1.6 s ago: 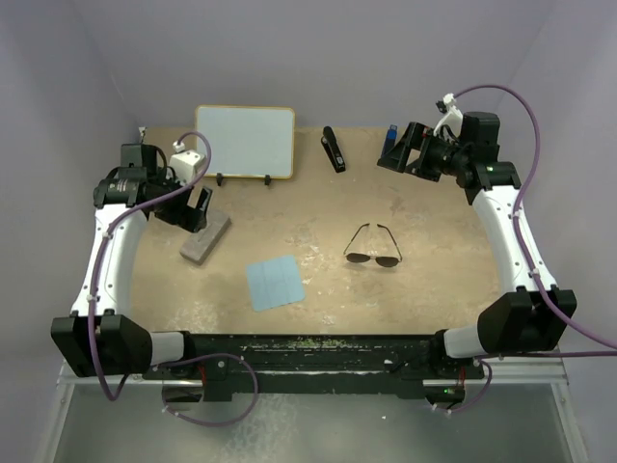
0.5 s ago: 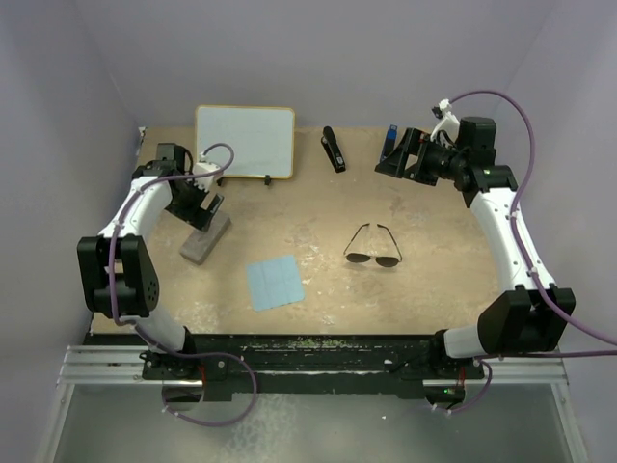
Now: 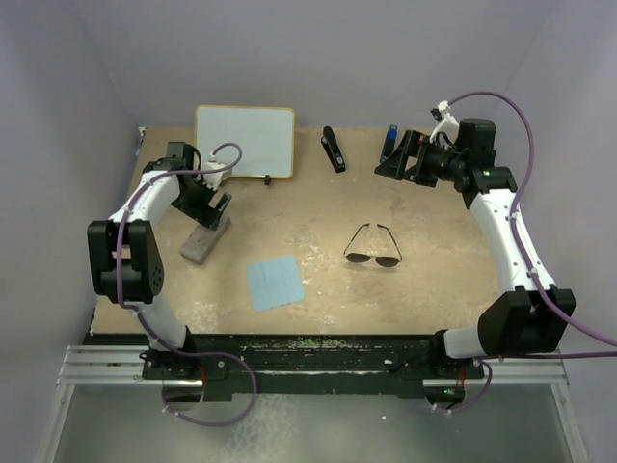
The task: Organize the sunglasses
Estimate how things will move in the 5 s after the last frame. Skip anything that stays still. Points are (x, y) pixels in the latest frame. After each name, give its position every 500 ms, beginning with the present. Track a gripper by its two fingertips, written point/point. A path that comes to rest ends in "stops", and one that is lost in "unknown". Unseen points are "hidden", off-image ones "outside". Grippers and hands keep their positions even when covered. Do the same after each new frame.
grey glasses case with green lining: (205, 236) (205, 236) (205, 236) (206, 237) (215, 218) (232, 167) (233, 144) (236, 151) (238, 153) stops
robot's left gripper: (193, 213)/(217, 228) (198, 214)/(221, 229) (200, 217)/(222, 233) (210, 222)/(221, 230) (213, 217)/(227, 226) (229, 143)/(242, 151) (231, 124)/(231, 128) (235, 129)/(234, 135) stops
robot's right gripper: (377, 169)/(400, 174) (377, 170)/(400, 175) (377, 170)/(400, 175) (377, 170)/(399, 175) (375, 170)/(397, 175) (332, 173)/(352, 170) (301, 155)/(310, 138) (261, 162)/(263, 149) (252, 159)/(249, 142) (241, 163)/(238, 148) (236, 160)/(233, 145)

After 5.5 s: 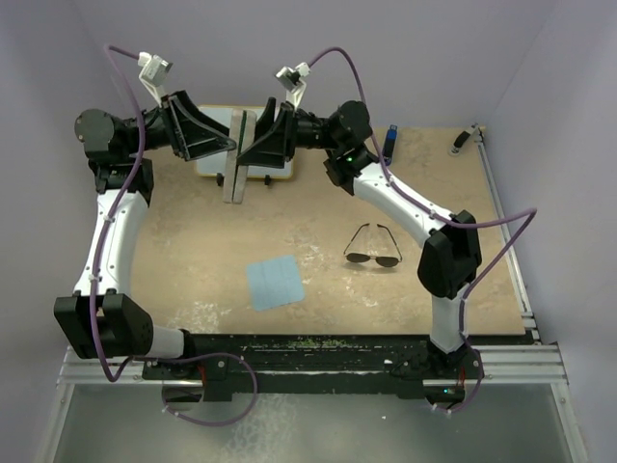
grey glasses case with green lining: (239, 156) (245, 164) (250, 165) (252, 164) (252, 159) (252, 155) (245, 161) (243, 173) (244, 189) (243, 203) (233, 215)
robot's left gripper: (237, 134)/(235, 140) (238, 142)/(234, 147) (240, 144)/(235, 148) (240, 144)/(235, 148) (237, 142)/(232, 147) (233, 141)/(228, 146) (227, 138)/(221, 148) (228, 144)/(225, 151) (237, 172)/(234, 166) (236, 188)/(233, 179) (226, 204)/(222, 193)
robot's right gripper: (235, 161)/(230, 150) (246, 169)/(234, 160) (260, 166)/(244, 160) (261, 163)/(245, 159) (261, 153)/(246, 154) (263, 144)/(247, 150) (264, 146)/(264, 146) (307, 140)/(307, 140) (320, 156)/(320, 156) (321, 165)/(321, 165) (321, 168)/(321, 168)

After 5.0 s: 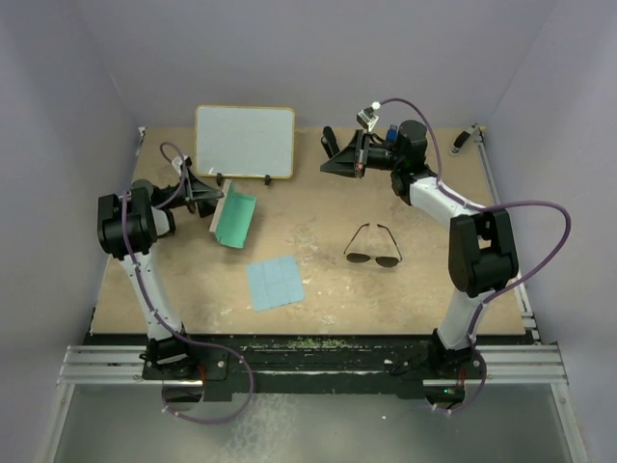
grey glasses case with green lining: (233, 215) (234, 222) (232, 221) (220, 207) (221, 214) (217, 214) (216, 213) (219, 214) (223, 215) (255, 229) (262, 222)
robot's left gripper: (226, 205)/(223, 194) (227, 210)/(223, 199) (225, 211)/(219, 195) (206, 196)/(201, 182) (210, 205)/(204, 190) (203, 205)/(197, 190) (205, 208)/(199, 192) (241, 211)/(237, 196) (212, 205)/(206, 190) (258, 212)/(254, 198) (225, 201)/(220, 187)
robot's right gripper: (321, 168)/(321, 168) (321, 166)/(321, 166) (320, 166)/(320, 166) (320, 169)/(320, 170) (320, 172)/(319, 174) (320, 171)/(319, 175) (320, 171)/(319, 176) (320, 172)/(319, 177) (320, 173)/(320, 179) (320, 176)/(320, 182) (321, 181)/(323, 186)

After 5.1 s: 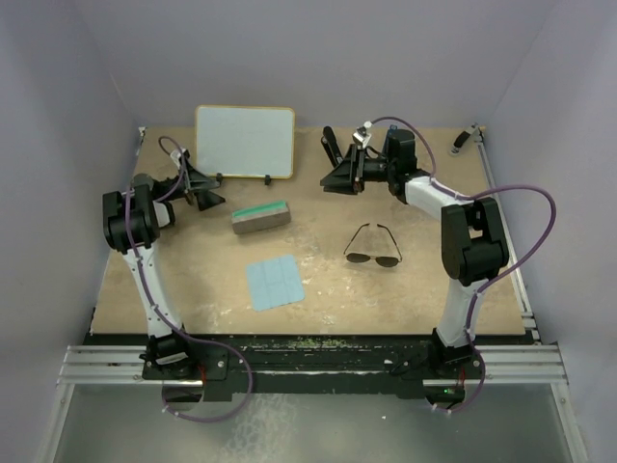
grey glasses case with green lining: (261, 218) (261, 218) (261, 218) (261, 218) (261, 218) (261, 219) (261, 227) (261, 231) (257, 240) (249, 237) (250, 236)
robot's left gripper: (225, 198)/(220, 184) (218, 172)/(213, 162) (173, 69)/(178, 95) (82, 18)/(136, 74) (142, 123)/(174, 132) (157, 164)/(188, 170) (161, 177)/(192, 184) (170, 179)/(200, 188) (174, 180)/(204, 189) (184, 181)/(214, 195) (217, 198)/(238, 217)
robot's right gripper: (321, 182)/(324, 188) (295, 173)/(297, 175) (284, 186)/(288, 188) (281, 176)/(289, 178) (269, 199)/(270, 199) (276, 218)/(276, 218) (275, 239)/(275, 239) (278, 236)/(278, 236) (280, 250)/(280, 250) (272, 241)/(272, 241) (271, 243)/(271, 243)

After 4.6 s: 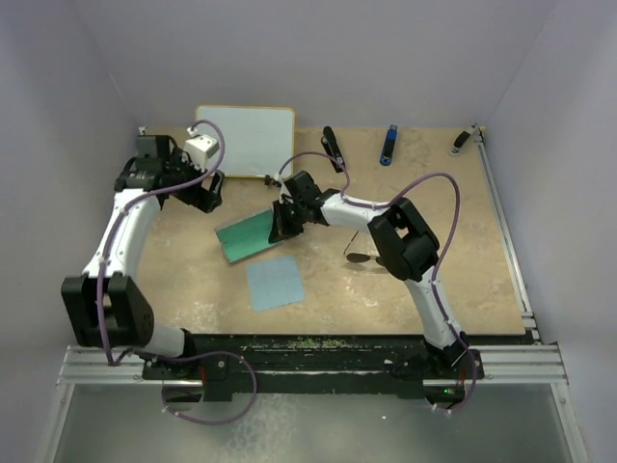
grey glasses case with green lining: (249, 236) (251, 236) (252, 236) (255, 233) (261, 226) (267, 217) (270, 213) stops
robot's left gripper: (195, 186)/(221, 201) (223, 200)/(242, 220) (225, 208)/(242, 229) (240, 224)/(242, 228) (251, 218)/(252, 221) (255, 199)/(256, 202) (254, 194)/(258, 207) (248, 189)/(256, 215) (234, 157)/(257, 186) (186, 202)/(216, 221) (183, 212)/(213, 229)
robot's right gripper: (272, 242)/(272, 242) (270, 243)/(270, 243) (270, 250)/(270, 250) (274, 245)/(274, 245) (276, 239)/(280, 238) (286, 230)/(296, 229) (293, 240)/(303, 239) (292, 240)/(303, 238) (307, 276)/(317, 274) (299, 289)/(310, 286) (297, 297)/(305, 294)

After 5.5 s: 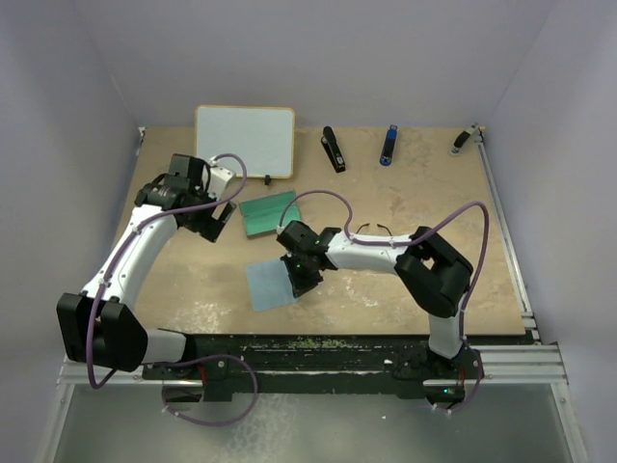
light blue cleaning cloth: (275, 283) (272, 283) (269, 284) (269, 284) (268, 284) (265, 286) (264, 282) (266, 264) stops
robot's left gripper: (186, 217)/(216, 234) (209, 235)/(233, 250) (226, 247)/(231, 252) (254, 257)/(254, 258) (262, 268)/(262, 268) (257, 266)/(257, 266) (256, 260)/(256, 260) (261, 243)/(261, 243) (256, 225)/(257, 226) (239, 252)/(253, 268) (237, 258)/(253, 278)
robot's right gripper: (296, 296)/(296, 295) (294, 292)/(294, 292) (287, 291)/(287, 291) (284, 292)/(284, 292) (282, 300)/(282, 300) (281, 302)/(281, 302) (283, 298)/(283, 298) (286, 278)/(286, 278) stops

